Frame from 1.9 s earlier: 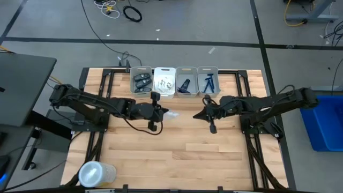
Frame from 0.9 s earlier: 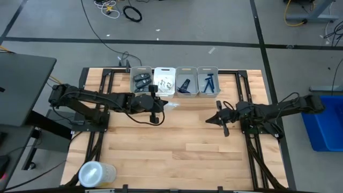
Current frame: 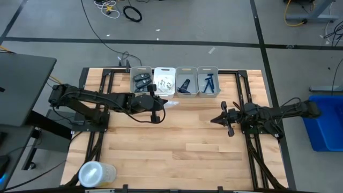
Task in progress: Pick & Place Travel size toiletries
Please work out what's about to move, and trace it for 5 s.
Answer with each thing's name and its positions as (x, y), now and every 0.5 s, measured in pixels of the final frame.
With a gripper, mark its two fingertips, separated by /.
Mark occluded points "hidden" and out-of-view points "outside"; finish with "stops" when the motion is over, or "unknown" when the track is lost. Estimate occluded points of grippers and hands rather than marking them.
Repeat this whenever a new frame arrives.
small white toiletry tube: (170, 104) (170, 103) (170, 101) (169, 86) (166, 79) (165, 80) (165, 81) stops
robot's left gripper: (167, 101)/(167, 101) (167, 100)/(167, 100) (167, 99)/(167, 99) (166, 81)/(166, 81) (164, 71)/(164, 71) (164, 72)/(164, 72) (167, 72)/(167, 72) (163, 75)/(163, 75) (161, 74)/(162, 75) (159, 72)/(164, 76) (160, 73)/(165, 76)

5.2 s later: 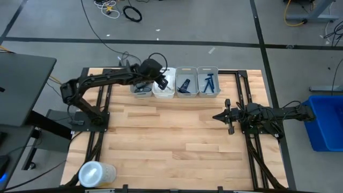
robot's left gripper: (162, 73)/(165, 76) (170, 88)/(170, 90) (167, 109)/(167, 109) (152, 120)/(152, 120) (142, 122)/(142, 122) (139, 122)/(139, 122) (137, 119)/(137, 119) (135, 117)/(135, 117) stops

